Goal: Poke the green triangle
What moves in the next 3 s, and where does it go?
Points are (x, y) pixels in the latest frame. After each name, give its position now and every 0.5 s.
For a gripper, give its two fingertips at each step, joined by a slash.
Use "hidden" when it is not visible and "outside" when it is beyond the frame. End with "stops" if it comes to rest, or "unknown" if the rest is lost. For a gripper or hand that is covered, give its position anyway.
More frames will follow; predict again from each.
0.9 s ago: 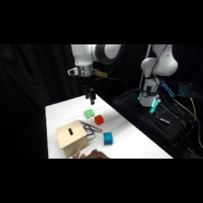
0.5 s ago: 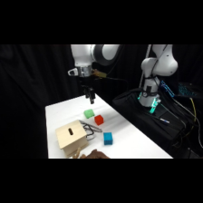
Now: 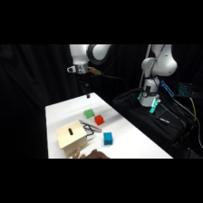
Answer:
black robot gripper: (88, 98)/(85, 93) (84, 97)/(83, 94) (86, 102)/(84, 99) (88, 108)/(87, 106) (89, 113)/(88, 112) (89, 112)/(88, 111) (88, 104)/(88, 103)

